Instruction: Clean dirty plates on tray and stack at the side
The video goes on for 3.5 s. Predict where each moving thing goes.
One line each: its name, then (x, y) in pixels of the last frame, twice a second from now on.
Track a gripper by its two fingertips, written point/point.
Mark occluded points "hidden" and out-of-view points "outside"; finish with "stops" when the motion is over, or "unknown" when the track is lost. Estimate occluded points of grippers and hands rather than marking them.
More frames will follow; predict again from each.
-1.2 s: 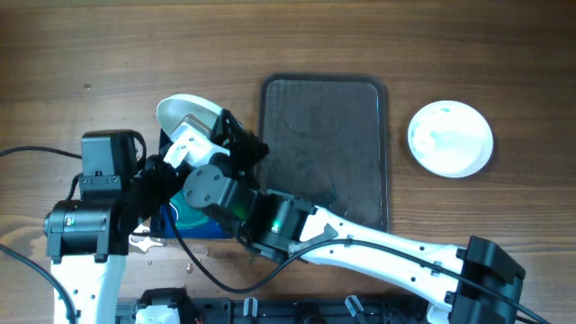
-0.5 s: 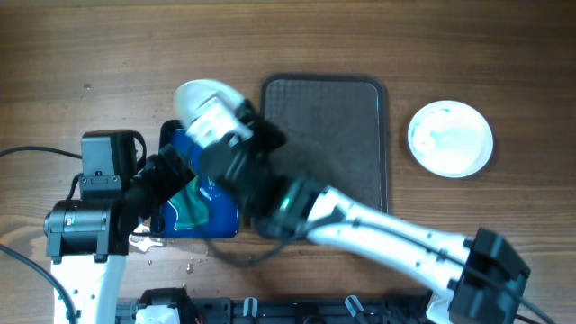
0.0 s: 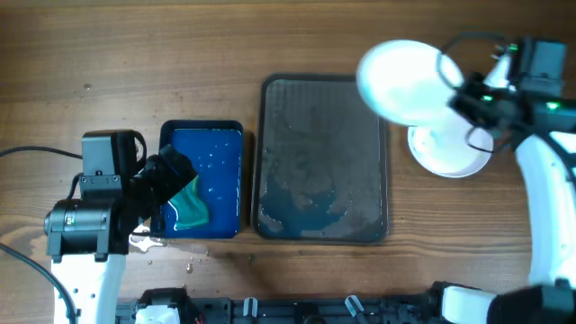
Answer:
white plate: (409, 83) (444, 129) (451, 138) stops
robot's left gripper: (150, 194)/(187, 162) (150, 194)/(187, 162) (150, 194)/(188, 162) (150, 194)/(188, 162) (150, 194)/(188, 162) (139, 177)/(176, 152) (174, 175)/(214, 177) (176, 172)/(215, 176)
robot's right gripper: (458, 102)/(458, 102) (434, 112)/(453, 122) (384, 155)/(415, 160) (384, 190)/(428, 168) (376, 185)/(418, 164) stops

